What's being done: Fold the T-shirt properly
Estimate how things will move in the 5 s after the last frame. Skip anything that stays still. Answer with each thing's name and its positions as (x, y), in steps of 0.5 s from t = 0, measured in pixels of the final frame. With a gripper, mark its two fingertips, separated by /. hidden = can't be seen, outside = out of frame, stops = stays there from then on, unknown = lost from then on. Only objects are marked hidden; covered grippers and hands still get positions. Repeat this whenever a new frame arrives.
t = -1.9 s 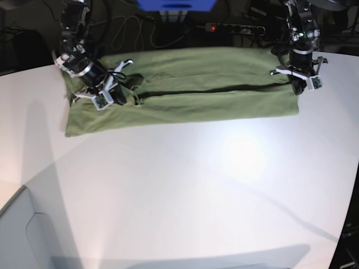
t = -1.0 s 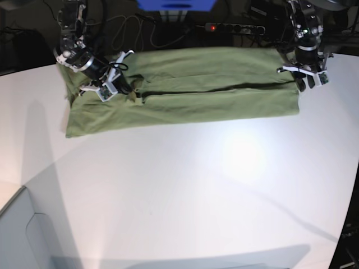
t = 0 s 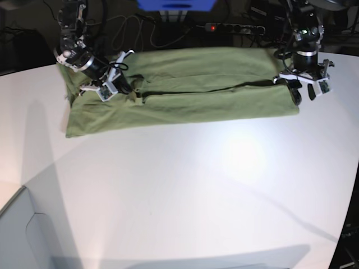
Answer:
green T-shirt: (179, 90) (179, 89) (179, 89) (179, 89) (179, 89) (179, 89) (179, 89) (181, 89) (177, 91) (161, 91) (150, 91)
robot's left gripper: (319, 98)/(306, 103) (313, 96)/(299, 102) (309, 83)/(296, 88) (315, 80)/(303, 86) (316, 79)/(303, 85) (312, 78)/(299, 84) (305, 82)/(303, 83) (308, 86)/(306, 87) (298, 99)/(296, 99) (238, 96)/(236, 96) (198, 103)/(195, 103)

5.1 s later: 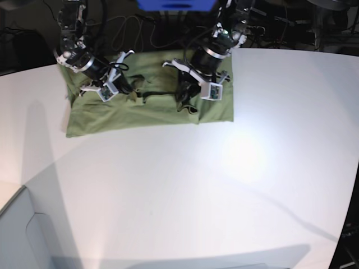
robot's left gripper: (192, 101)/(189, 101) (177, 106)/(175, 106) (169, 104)/(166, 104) (169, 110)/(167, 109) (174, 112)/(158, 108) (186, 122)/(168, 116) (207, 105)/(191, 102) (171, 90)/(155, 84) (161, 101)/(145, 90) (189, 93)/(174, 86) (153, 87)/(140, 76)

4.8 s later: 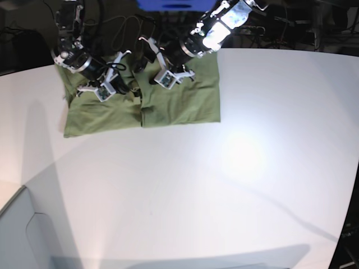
green T-shirt: (142, 92) (141, 92) (138, 91) (138, 91) (138, 91) (139, 92) (140, 93) (141, 94) (144, 94) (160, 94) (168, 93)
robot's left gripper: (159, 87)/(146, 77) (150, 94)/(136, 82) (214, 111)/(198, 103) (226, 107)/(211, 103) (227, 107)/(211, 103) (227, 105)/(212, 101) (259, 108)/(243, 107) (261, 108)/(245, 107) (240, 98)/(224, 95) (234, 100)/(218, 98) (234, 100)/(218, 98)
robot's right gripper: (121, 94)/(121, 94) (121, 94)/(121, 94) (109, 98)/(95, 107) (71, 113)/(47, 118) (74, 104)/(51, 107) (77, 100)/(55, 103) (75, 106)/(65, 107) (67, 105)/(66, 105) (97, 121)/(95, 122) (159, 114)/(158, 115) (181, 100)/(180, 101)

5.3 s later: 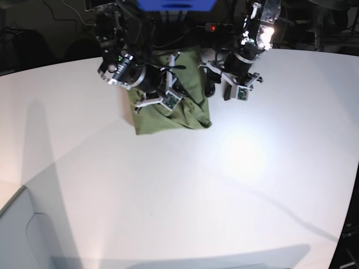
robot's left gripper: (234, 100)/(218, 98) (234, 100)/(219, 98) (252, 102)/(236, 100) (267, 100)/(251, 100) (267, 98)/(251, 97) (283, 99)/(267, 99) (291, 99)/(276, 100) (291, 99)/(276, 100) (291, 95)/(275, 95) (281, 99)/(264, 99) (282, 95)/(265, 96)
robot's right gripper: (181, 100)/(180, 101) (184, 92)/(170, 109) (165, 99)/(146, 118) (159, 94)/(143, 108) (165, 85)/(164, 86) (185, 62)/(185, 63) (190, 61)/(190, 62) (201, 52)/(191, 72) (170, 101)/(155, 117) (142, 130)/(141, 131) (150, 126)/(150, 126)

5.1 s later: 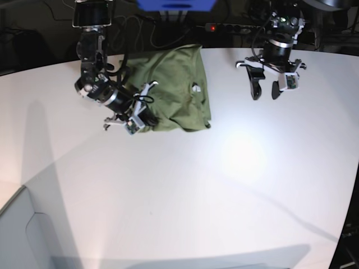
green T-shirt: (168, 90) (168, 90) (168, 90) (168, 90) (168, 90) (168, 90) (168, 90) (167, 91) (167, 93) (165, 98) (150, 103)
robot's left gripper: (282, 96)/(265, 97) (282, 96)/(265, 97) (280, 91)/(264, 92) (277, 90)/(259, 92) (248, 92)/(229, 94) (222, 93)/(204, 93) (222, 89)/(204, 89) (215, 88)/(207, 88) (212, 89)/(211, 89) (206, 116)/(205, 116) (169, 140)/(168, 138)
robot's right gripper: (150, 126)/(150, 127) (145, 110)/(144, 111) (146, 102)/(145, 102) (137, 85)/(136, 85) (133, 89)/(132, 89) (122, 81)/(121, 82) (117, 79)/(117, 79) (118, 76)/(117, 76) (104, 77)/(104, 77) (71, 81)/(70, 81) (61, 71)/(60, 71)

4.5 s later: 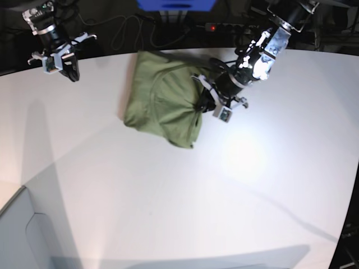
green T-shirt: (166, 98) (151, 103) (135, 107) (134, 106) (135, 104) stops
robot's left gripper: (208, 114)/(207, 114) (172, 139)/(171, 138) (140, 152)/(140, 151) (133, 142)/(133, 138) (139, 151)/(139, 145) (139, 162)/(139, 141) (134, 186)/(131, 163) (266, 191)/(245, 181) (309, 129)/(289, 130) (318, 103)/(299, 106) (321, 94)/(302, 97)
robot's right gripper: (72, 81)/(71, 82) (61, 72)/(60, 72) (66, 66)/(65, 67) (66, 66)/(65, 66) (66, 67)/(65, 67) (67, 64)/(66, 64) (68, 64)/(67, 64) (86, 82)/(86, 82) (93, 105)/(92, 105) (96, 90)/(95, 90) (96, 79)/(96, 79)

